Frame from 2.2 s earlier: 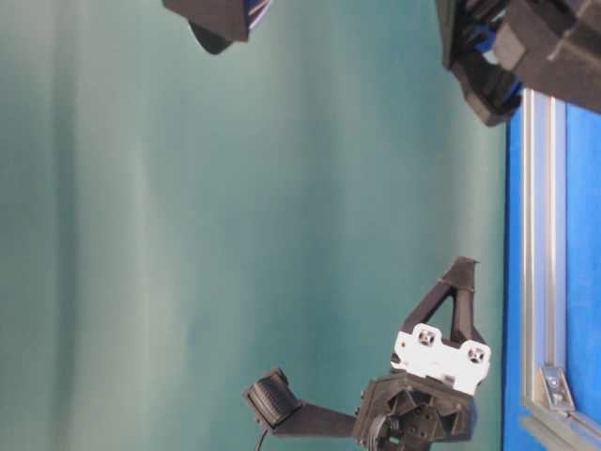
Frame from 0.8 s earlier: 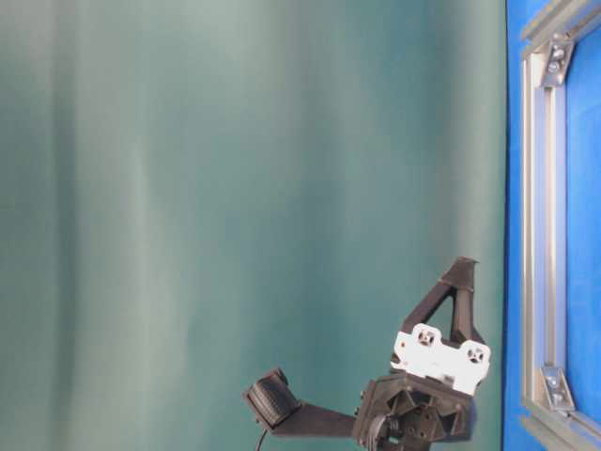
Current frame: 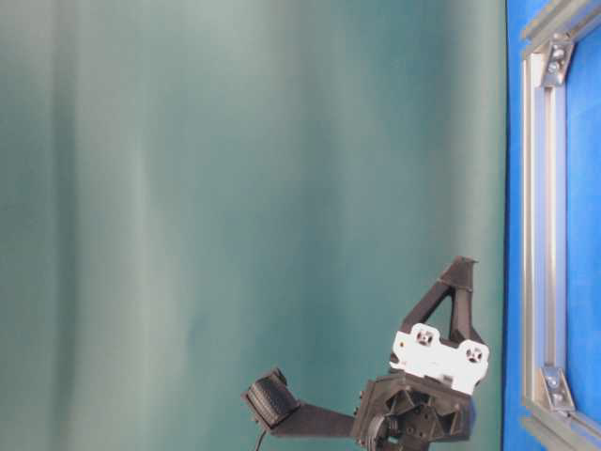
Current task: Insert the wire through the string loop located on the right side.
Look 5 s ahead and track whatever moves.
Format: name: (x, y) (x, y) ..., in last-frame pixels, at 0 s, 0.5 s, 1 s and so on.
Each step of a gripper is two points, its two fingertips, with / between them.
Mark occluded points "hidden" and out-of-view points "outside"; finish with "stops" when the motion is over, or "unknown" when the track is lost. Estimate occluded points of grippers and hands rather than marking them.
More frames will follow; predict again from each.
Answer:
left gripper: (469, 259)/(465, 258) (469, 258)/(466, 257) (470, 258)/(466, 257) (470, 258)/(466, 257) (470, 258)/(466, 257) (470, 258)/(466, 257) (470, 258)/(466, 257) (470, 258)/(466, 257) (470, 257)/(467, 257) (496, 248)/(492, 247) (573, 240)/(567, 238)

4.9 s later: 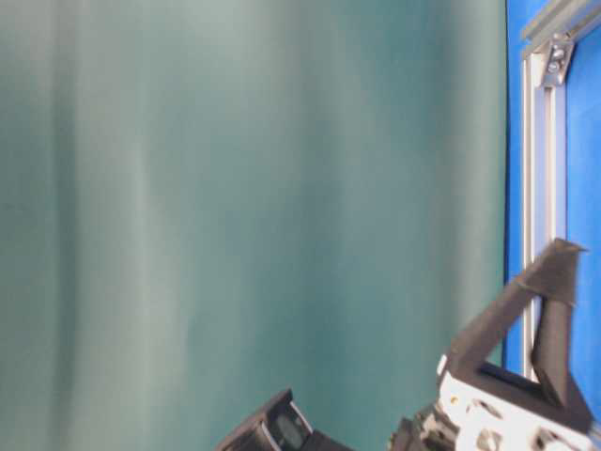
left gripper: (573, 244)/(567, 242) (571, 219)/(565, 217) outside outside outside outside outside outside outside outside outside

